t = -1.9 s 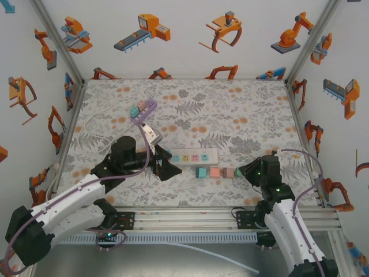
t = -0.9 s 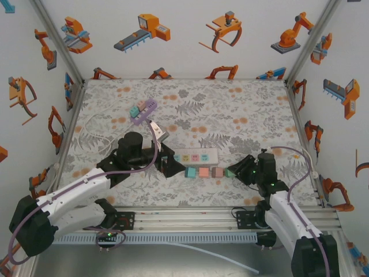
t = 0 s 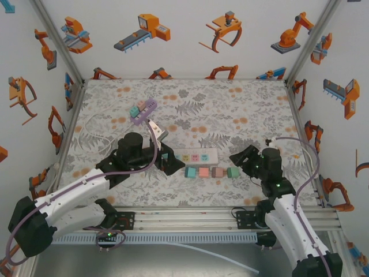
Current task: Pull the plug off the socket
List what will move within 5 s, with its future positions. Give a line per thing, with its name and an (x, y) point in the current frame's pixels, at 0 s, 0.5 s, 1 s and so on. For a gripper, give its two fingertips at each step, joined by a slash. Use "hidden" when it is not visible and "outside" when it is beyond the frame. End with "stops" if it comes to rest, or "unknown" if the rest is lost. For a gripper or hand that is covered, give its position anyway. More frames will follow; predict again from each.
teal plug: (166, 154) hidden (166, 154) (166, 154) (166, 154) (166, 154) (166, 153) (164, 149) (165, 142) (166, 146) (167, 163)
robot's left gripper: (174, 143)/(185, 156) (155, 141)/(173, 147) (130, 142)/(149, 138) (129, 149)/(145, 144) (136, 153)/(151, 149) (140, 155)/(154, 151) (141, 153)/(154, 150) (141, 152)/(154, 149) (138, 152)/(152, 149) (135, 142)/(152, 143) (133, 134)/(152, 147)
robot's right gripper: (238, 150)/(245, 156) (196, 143)/(205, 136) (170, 153)/(172, 141) (160, 153)/(161, 143) (160, 154)/(160, 147) (159, 153)/(159, 147) (159, 152)/(160, 146) (158, 148)/(159, 142) (159, 138)/(161, 132) (170, 133)/(175, 132) (169, 155)/(174, 155)

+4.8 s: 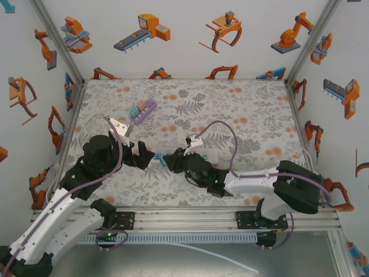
teal plug: (165, 159) (170, 168) (171, 169) (173, 170) stops
purple power strip: (144, 111) (144, 111) (144, 111) (144, 111) (144, 111) (144, 111) (147, 113) (154, 117) (180, 132) (187, 137) (187, 137)
dusty pink plug: (141, 106) (141, 106) (141, 106) (141, 106) (141, 106) (141, 106) (144, 107) (151, 111) hidden hidden (187, 131)
teal plug: (134, 111) (134, 111) (134, 111) (134, 111) (134, 111) (134, 111) (137, 113) (143, 115) (169, 127) (177, 131) (177, 132)
robot's left gripper: (133, 135)/(152, 144) (136, 142)/(152, 158) (135, 144)/(151, 159) (136, 143)/(152, 157) (125, 125)/(145, 125) (134, 81)/(153, 84) (147, 95)/(161, 102) (159, 103)/(165, 108) (195, 123)/(198, 129) (204, 129)/(207, 139) (185, 95)/(194, 104)
robot's right gripper: (168, 148)/(173, 147) (172, 155)/(177, 156) (173, 157)/(179, 158) (178, 157)/(185, 159) (179, 147)/(191, 147) (182, 135)/(201, 129) (187, 138)/(204, 132) (188, 138)/(205, 133) (207, 136)/(225, 133) (217, 136)/(235, 134) (214, 125)/(231, 118)

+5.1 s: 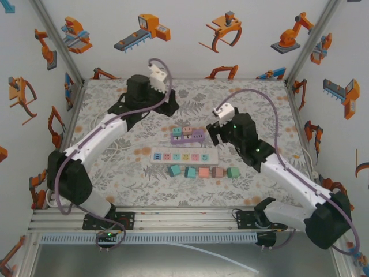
dusty pink plug: (187, 131) (187, 131) (187, 131) (187, 131) (187, 130) (188, 129) (189, 127) (195, 126) (203, 135) (210, 157) (207, 178)
robot's left gripper: (169, 92)/(181, 98) (148, 119)/(160, 118) (156, 129)/(166, 127) (163, 128)/(172, 127) (165, 127)/(173, 127) (165, 127)/(173, 127) (165, 127)/(173, 127) (164, 119)/(173, 119) (163, 119)/(173, 122) (179, 147)/(187, 159) (182, 161)/(187, 182)
robot's right gripper: (208, 123)/(222, 114) (185, 131)/(187, 117) (180, 134)/(179, 124) (179, 134)/(179, 127) (179, 133)/(179, 127) (179, 130)/(179, 125) (180, 127)/(180, 121) (186, 119)/(189, 113) (202, 120)/(207, 119) (213, 145)/(217, 147) (211, 170)/(214, 172)

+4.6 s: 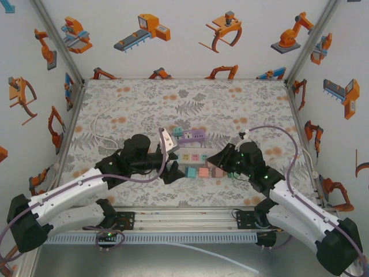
dusty pink plug: (212, 162) (206, 181) (200, 186) (203, 186) (207, 187) stops
robot's left gripper: (181, 153)/(188, 167) (183, 161)/(187, 183) (181, 161)/(187, 184) (180, 159)/(186, 182) (179, 157)/(186, 180) (170, 143)/(182, 163) (154, 120)/(172, 130) (149, 118)/(166, 117) (155, 128)/(166, 125) (161, 130)/(171, 127) (163, 129)/(172, 127)
robot's right gripper: (214, 150)/(218, 153) (209, 172)/(213, 175) (199, 174)/(203, 177) (207, 175)/(213, 179) (211, 174)/(218, 179) (210, 152)/(223, 149) (187, 127)/(194, 115) (176, 131)/(176, 118) (175, 136)/(174, 126) (173, 132)/(172, 126) (173, 130)/(173, 125)

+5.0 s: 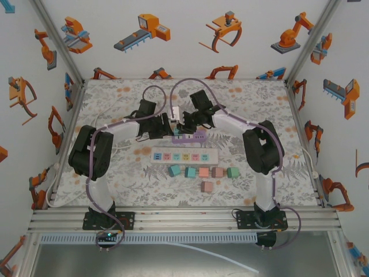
teal plug: (179, 131) (179, 131) (179, 130) (178, 126) (185, 116) (191, 144) (187, 177) (188, 182) (190, 183) stops
robot's left gripper: (163, 129)/(172, 127) (163, 129)/(172, 127) (163, 128)/(172, 127) (164, 128)/(173, 126) (160, 122)/(170, 121) (159, 133)/(169, 143) (163, 162)/(167, 189) (171, 173)/(171, 200) (170, 171)/(171, 197) (157, 148)/(171, 168) (113, 132)/(135, 136)
robot's right gripper: (173, 130)/(173, 125) (173, 130)/(173, 124) (173, 129)/(173, 124) (173, 125)/(174, 119) (185, 105)/(189, 102) (197, 131)/(202, 132) (192, 169)/(197, 171) (194, 173)/(198, 176) (198, 175)/(205, 180) (218, 145)/(228, 148) (266, 129)/(282, 137)

